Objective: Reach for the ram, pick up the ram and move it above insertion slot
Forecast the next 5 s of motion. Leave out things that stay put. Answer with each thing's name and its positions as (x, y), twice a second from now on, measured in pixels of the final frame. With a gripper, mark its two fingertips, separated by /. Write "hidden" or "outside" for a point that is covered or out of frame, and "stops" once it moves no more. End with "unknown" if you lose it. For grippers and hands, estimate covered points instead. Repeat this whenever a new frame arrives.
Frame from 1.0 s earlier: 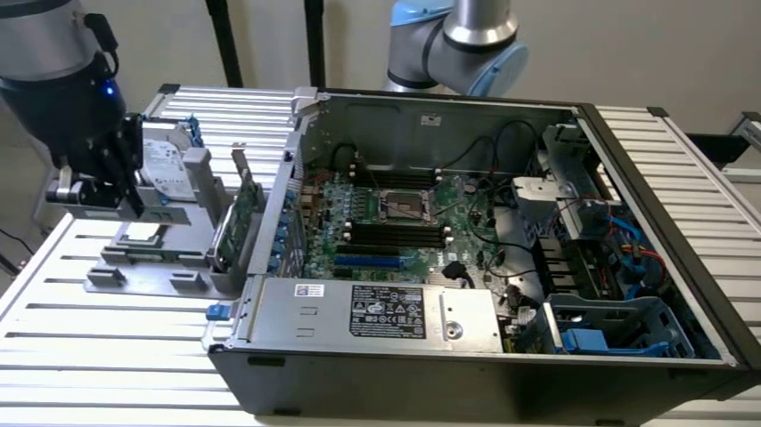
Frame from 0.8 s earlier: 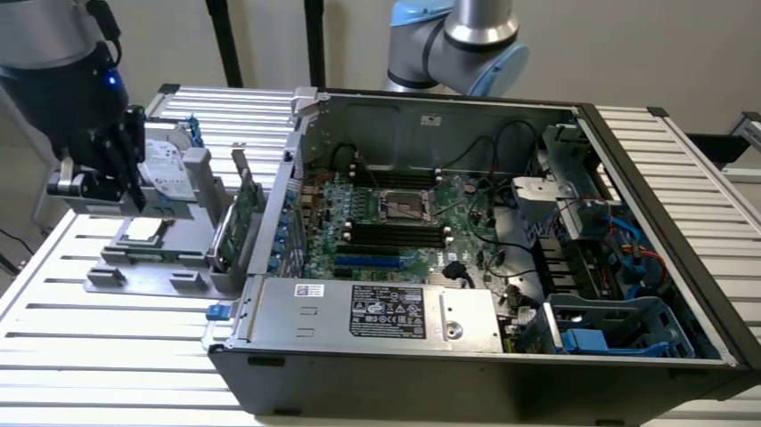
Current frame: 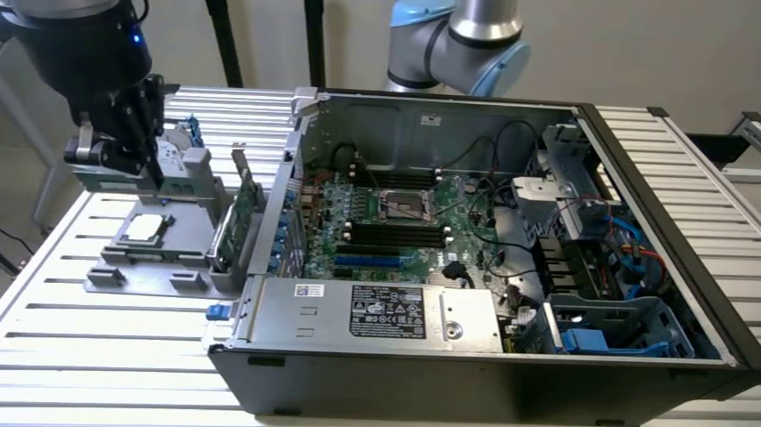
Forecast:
green RAM stick: (144, 184) (165, 180) (185, 177) (206, 173) (228, 172) (251, 171) (274, 171) (296, 171) (318, 172) (336, 171) (350, 170)
gripper: (154, 186)/(153, 189) (172, 177)/(171, 180) (194, 174)/(193, 176) (217, 173)/(216, 175) (240, 172)/(239, 175) (263, 172)/(262, 174) (286, 172)/(285, 174) (308, 172)/(308, 174) (329, 172)/(329, 175) (347, 172)/(347, 175) (362, 171)/(362, 174)

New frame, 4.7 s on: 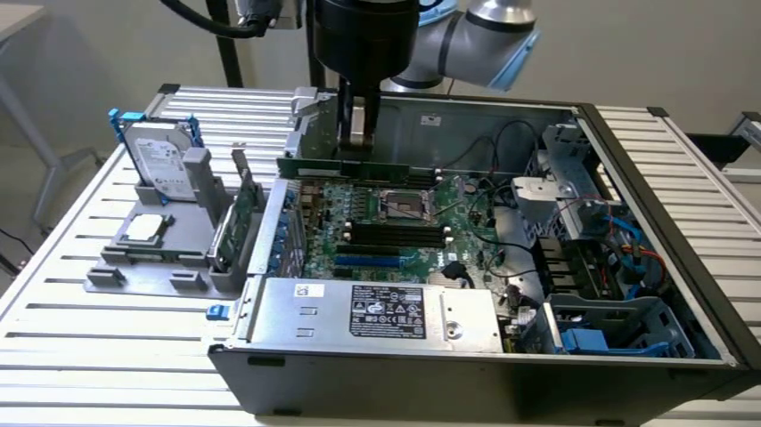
green RAM stick: (344, 171) (355, 169) (366, 167) (377, 165) (388, 162) (395, 158) (399, 155) stops
gripper: (353, 172)/(353, 174) (366, 170)/(366, 173) (376, 169)/(376, 171) (386, 167)/(387, 170) (397, 164)/(398, 167) (404, 158)/(404, 160) (409, 157)/(409, 159) stops

